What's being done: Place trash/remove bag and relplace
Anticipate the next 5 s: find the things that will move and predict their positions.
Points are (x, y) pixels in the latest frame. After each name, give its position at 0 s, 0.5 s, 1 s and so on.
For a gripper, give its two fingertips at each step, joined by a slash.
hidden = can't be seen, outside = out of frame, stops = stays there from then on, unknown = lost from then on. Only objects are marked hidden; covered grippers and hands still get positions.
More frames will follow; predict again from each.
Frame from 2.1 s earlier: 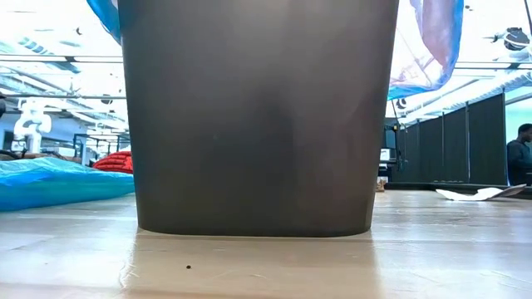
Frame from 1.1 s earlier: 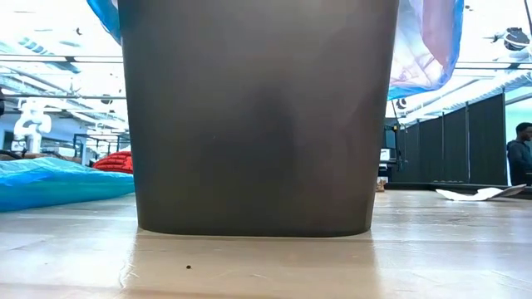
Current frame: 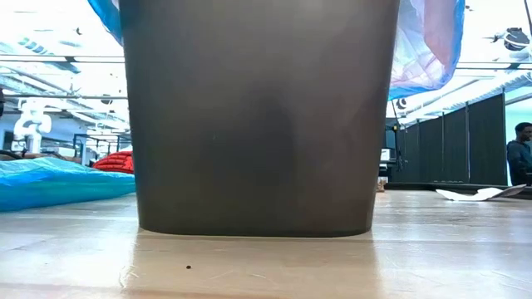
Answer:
black trash bin: (258, 108) (281, 108) (283, 108) (283, 108) (283, 108) (283, 108) (283, 108) (283, 108) (283, 108) (281, 108) (276, 108)
translucent bin liner with blue edge: (424, 46) (441, 46) (441, 46) (441, 46) (441, 46) (441, 46) (441, 47) (441, 49) (441, 47) (440, 30) (430, 17)
long white paper wrapper: (481, 194) (481, 194) (481, 194) (481, 194) (481, 194) (481, 194) (481, 194) (481, 193) (466, 181) (427, 138) hidden
robot's right gripper: (382, 66)/(383, 83) (382, 66)/(383, 83) (382, 66)/(382, 83) (394, 67)/(391, 84) (442, 75)/(433, 90) (495, 128)/(479, 126) (508, 173)/(489, 158) (516, 196)/(498, 177) (498, 179)/(498, 179) (434, 106)/(434, 106) (374, 36)/(374, 36)

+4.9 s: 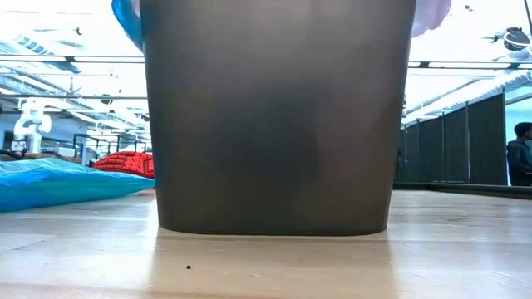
robot's left gripper: outside outside outside (208, 22)/(208, 22) outside (213, 6)/(213, 6) (215, 11)/(215, 11) stops
robot's right gripper: (384, 46)/(384, 46) outside outside (349, 29)/(354, 36) (364, 131)/(371, 131) (361, 185)/(373, 183) (370, 191)/(371, 191) (377, 157)/(377, 157) (349, 63)/(349, 63) outside outside

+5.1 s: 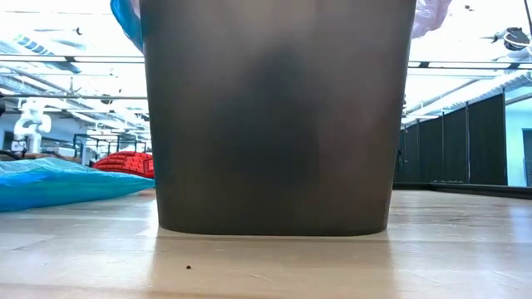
black trash bin: (276, 108) (310, 112) (355, 118) (392, 125) (392, 125) (390, 116) (381, 109) (372, 116) (371, 116) (381, 114) (406, 108)
translucent bin liner with blue edge: (430, 17) (369, 14) (289, 15) (223, 20) (223, 20) (226, 15) (230, 15) (229, 25) (229, 25) (262, 26) (345, 27)
robot's left gripper: (211, 16)/(211, 16) (163, 45)/(163, 45) (264, 51)/(264, 51) (247, 87)/(247, 87) (227, 114)/(227, 114) (220, 115)/(220, 115) stops
robot's right gripper: outside outside outside outside (331, 1)/(331, 1) outside (378, 55)/(378, 55) outside outside (354, 63)/(354, 63) (398, 100)/(398, 100)

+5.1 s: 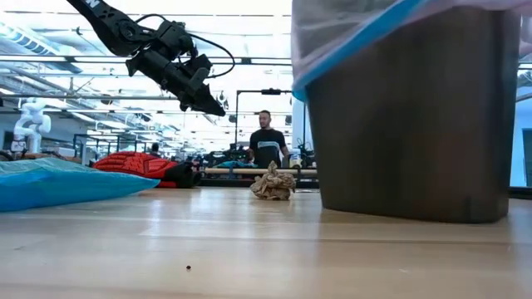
translucent bin liner with blue edge: (362, 27) (374, 32) stops
crumpled brown paper: (273, 179) (273, 179) (273, 179) (273, 179) (273, 179) (272, 179) (268, 162) (279, 65) hidden hidden hidden
robot's left gripper: (222, 112)/(222, 112) (226, 107)/(226, 107) (247, 126)/(247, 126) (255, 150)/(257, 150) (261, 170)/(264, 170) (262, 177)/(264, 178) (257, 156)/(257, 156) (261, 62)/(261, 62) outside (333, 20)/(333, 19) outside
robot's right gripper: (408, 102)/(408, 102) (399, 70)/(399, 70) outside outside outside outside outside outside/(364, 5) outside outside outside

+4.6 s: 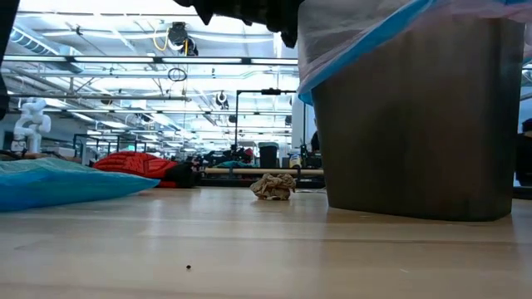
crumpled brown paper: (274, 187) (274, 187) (274, 187) (274, 187) (271, 177) (269, 167) hidden hidden hidden hidden hidden
robot's left gripper: (333, 19)/(333, 16) (267, 6)/outside (237, 93)/(233, 90) (257, 155)/(254, 154) (270, 184)/(267, 185) (265, 162)/(265, 162) outside outside outside (222, 44)/(222, 43) (207, 51)/(207, 51)
robot's right gripper: outside outside outside outside outside/(367, 0) outside/(367, 2) (376, 1)/(377, 7) (377, 1)/(377, 7) (376, 3)/(377, 9) (385, 60)/(389, 60) (393, 96)/(393, 96)

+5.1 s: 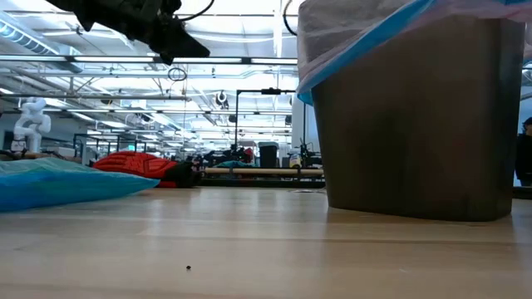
black trash bin: (416, 106) (403, 108) stops
translucent bin liner with blue edge: (374, 32) (337, 23) stops
small white paper scrap: (309, 191) (309, 191) (309, 191) (309, 191) (309, 191) (303, 185) (289, 164) hidden hidden hidden hidden
robot's left gripper: (206, 53)/(206, 53) (205, 56)/(205, 56) (198, 84)/(198, 84) (195, 92)/(195, 92) (195, 93)/(195, 93) (195, 92)/(195, 92) (197, 84)/(197, 84) (200, 76)/(200, 76) (203, 65)/(203, 65) (207, 42)/(207, 42) (218, 40)/(218, 40)
robot's right gripper: (392, 90)/(392, 90) (346, 98)/(346, 99) (325, 143)/(334, 151) (322, 169)/(334, 176) (327, 186)/(341, 195) (315, 191)/(319, 194) (308, 141)/(308, 141) (331, 25)/(331, 25) outside outside/(375, 8) outside

